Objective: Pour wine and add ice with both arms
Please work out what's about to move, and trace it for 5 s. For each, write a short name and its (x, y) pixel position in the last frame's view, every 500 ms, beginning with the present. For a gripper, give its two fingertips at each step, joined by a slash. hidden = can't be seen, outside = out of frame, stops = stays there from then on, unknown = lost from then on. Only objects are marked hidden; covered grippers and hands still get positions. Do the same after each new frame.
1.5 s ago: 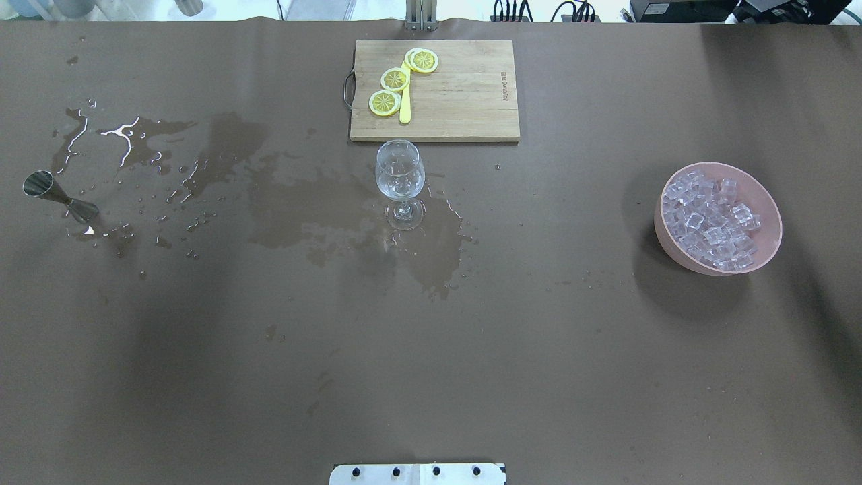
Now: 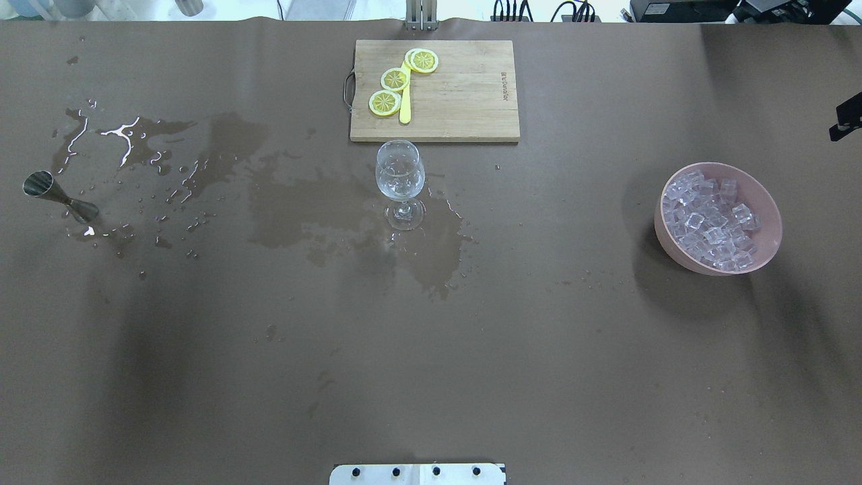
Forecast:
robot's left gripper: outside outside outside/(7, 163) outside/(41, 175) (17, 178)/(58, 185) (20, 174)/(61, 181) (26, 175)/(66, 181) (31, 183)/(69, 190) (31, 198)/(69, 206) (31, 208)/(68, 215) (33, 199)/(72, 207)
robot's right gripper: (836, 136)/outside (795, 155)/(854, 161) (755, 170)/(812, 177) (722, 182)/(777, 191) (716, 208)/(770, 219) (710, 227)/(759, 235) (705, 233)/(751, 240) (704, 236)/(743, 242) (704, 237)/(734, 241) stops

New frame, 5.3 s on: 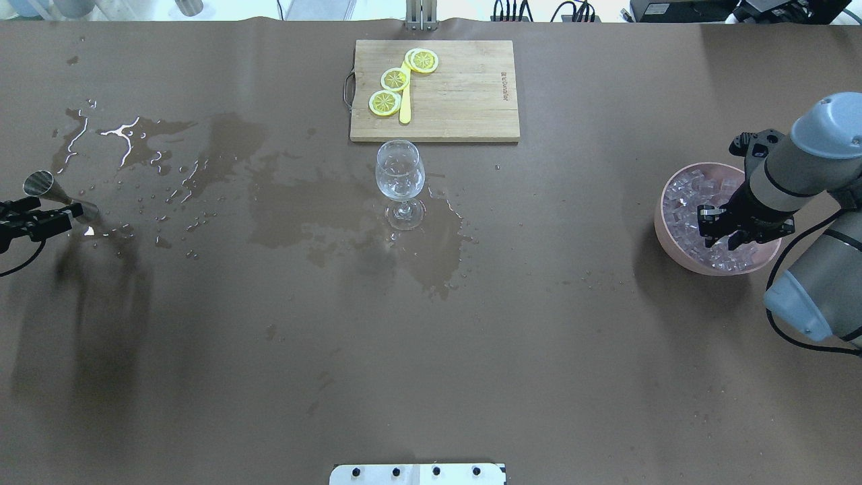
steel jigger: (62, 199) (62, 199) (62, 199) (62, 199) (62, 199) (62, 199) (62, 199) (61, 198) (62, 194) (73, 187) (94, 173)
clear ice cube: (721, 240) (721, 240) (725, 234) (732, 221) (734, 208) (735, 195) (736, 182) (738, 167) (737, 154) (737, 148) (737, 144)
robot's left gripper: (40, 200)/(80, 208) (47, 203)/(87, 211) (45, 198)/(85, 205) (53, 196)/(90, 203) (59, 196)/(89, 201) (63, 195)/(86, 200) (62, 193)/(82, 197) (64, 193)/(81, 196) (68, 192)/(78, 194) (71, 191)/(81, 193) (94, 179)/(104, 181)
robot's right gripper: (708, 242)/(729, 245) (709, 241)/(725, 243) (714, 231)/(730, 234) (722, 218)/(737, 220) (725, 197)/(742, 199) (722, 181)/(738, 182) (727, 179)/(742, 181) (730, 165)/(746, 166) (728, 150)/(745, 151) (726, 145)/(742, 146) (725, 141)/(741, 143)

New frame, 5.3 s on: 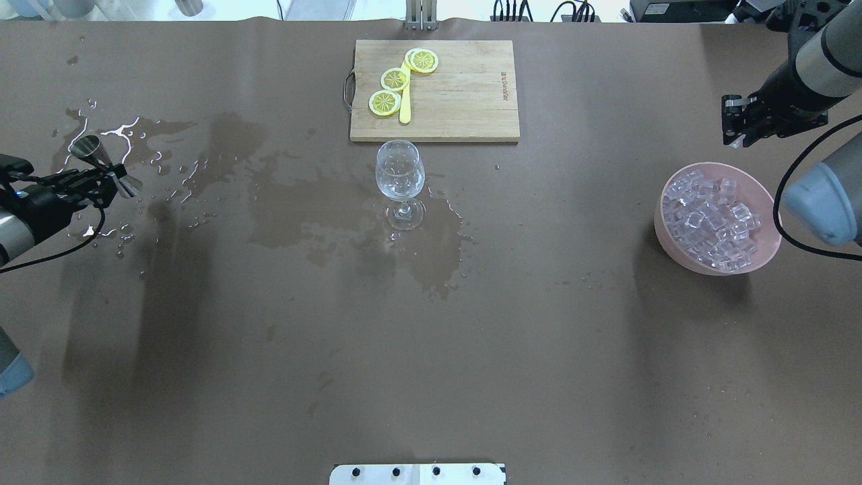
steel jigger: (105, 166) (146, 134) (174, 110) (220, 107) (271, 119) (319, 136) (330, 138) (341, 140) (349, 142) stops
clear ice cube: (737, 141) (731, 133) (719, 121) (717, 118) (723, 113) (731, 108) (732, 105) stops
robot's left gripper: (116, 166)/(125, 168) (156, 135)/(166, 137) (183, 110)/(193, 112) (227, 107)/(238, 109) (281, 124)/(293, 128) (316, 140)/(328, 146) (327, 136)/(339, 144) (335, 133)/(346, 142) stops
robot's right gripper: (727, 140)/(743, 141) (723, 133)/(740, 134) (709, 118)/(725, 119) (706, 115)/(722, 117) (716, 112)/(733, 114) (722, 107)/(739, 109) (725, 107)/(742, 109) (725, 103)/(742, 105) stops

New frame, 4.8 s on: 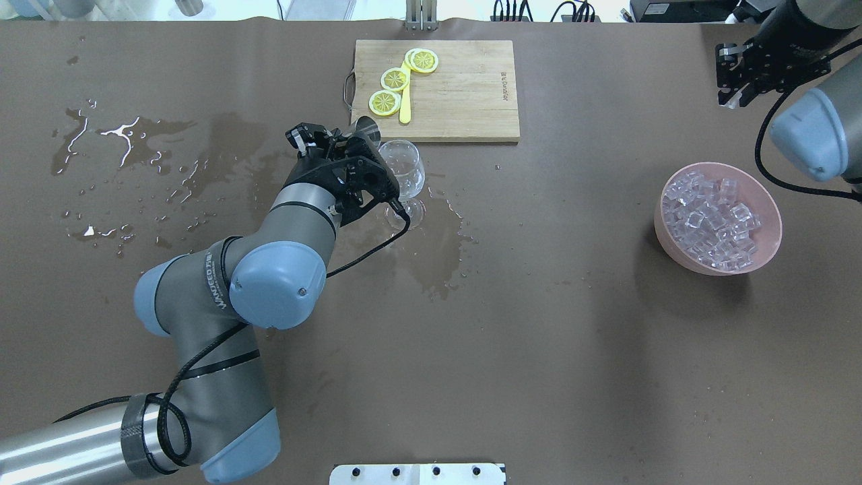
steel jigger: (352, 143) (352, 142) (351, 141) (349, 138) (347, 135) (347, 130) (349, 124) (351, 119) (355, 110) (332, 102) (286, 114)
clear ice cube: (733, 101) (727, 100) (721, 99) (706, 87) (691, 80) (666, 74) (651, 70) (639, 66) (624, 65) (590, 61) (541, 57)
robot's left gripper: (336, 134)/(344, 145) (343, 139)/(350, 151) (345, 134)/(350, 146) (345, 130)/(349, 142) (342, 124)/(345, 137) (342, 117)/(344, 130) (343, 112)/(344, 125) (347, 110)/(346, 122) (352, 96)/(352, 110) (328, 89)/(332, 102) (280, 108)/(286, 120)
robot's right gripper: (722, 100)/(739, 101) (719, 101)/(736, 103) (710, 98)/(727, 99) (696, 86)/(713, 87) (681, 80)/(698, 81) (657, 74)/(674, 74) (643, 69)/(660, 69) (636, 67)/(653, 67) (614, 64)/(631, 64) (582, 62)/(599, 61) (531, 59)/(547, 57)

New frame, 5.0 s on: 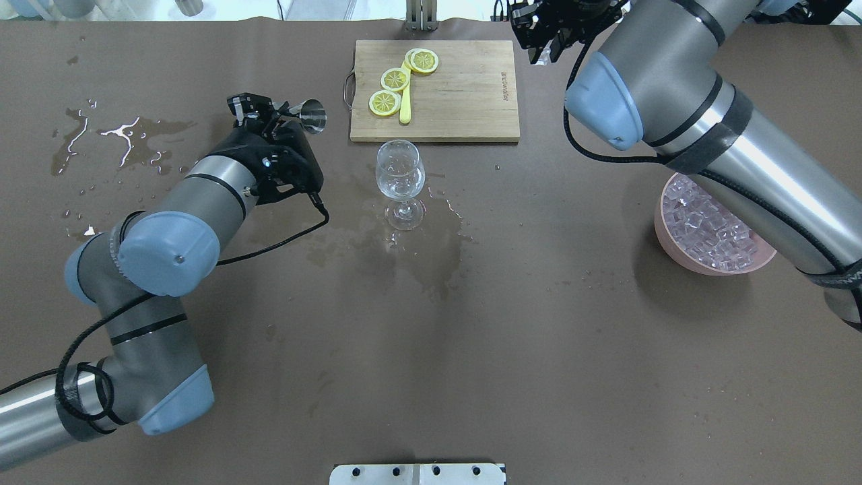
steel jigger: (288, 113) (234, 123) (180, 134) (129, 139) (81, 141) (59, 146) (57, 154) (60, 157) (65, 159) stops
clear ice cube: (543, 57) (500, 75) (457, 93) (427, 114) (409, 137) (401, 155) (400, 170) (400, 176) stops
robot's left gripper: (282, 106)/(288, 119) (224, 118)/(232, 129) (182, 140)/(192, 149) (135, 128)/(146, 135) (79, 134)/(90, 139) (69, 146)/(79, 150) (65, 155)/(75, 159) (66, 158)/(76, 161) (71, 163)/(80, 167) (77, 160)/(87, 164) (77, 160)/(87, 164)
robot's right gripper: (533, 59)/(549, 57) (481, 79)/(497, 75) (446, 105)/(462, 100) (411, 117)/(427, 111) (396, 141)/(412, 135) (398, 153)/(413, 147) (389, 156)/(419, 143) (403, 122)/(461, 101) (508, 99)/(569, 82) (636, 88)/(697, 70) (740, 91)/(798, 85)

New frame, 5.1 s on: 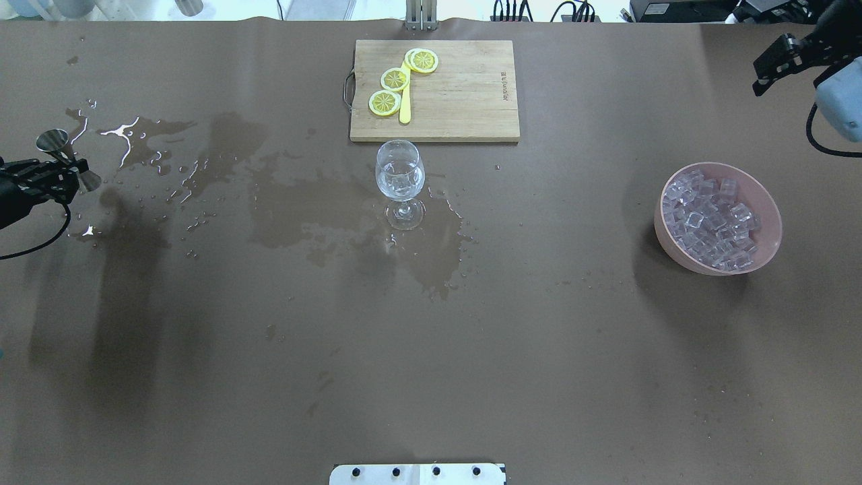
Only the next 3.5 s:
robot's left gripper: (77, 160)/(87, 163) (78, 157)/(92, 163) (75, 155)/(97, 163) (60, 154)/(101, 169) (36, 132)/(78, 145) outside/(6, 97) outside outside
robot's right gripper: (757, 91)/(814, 88) (817, 90)/outside (861, 113)/outside outside outside outside outside outside

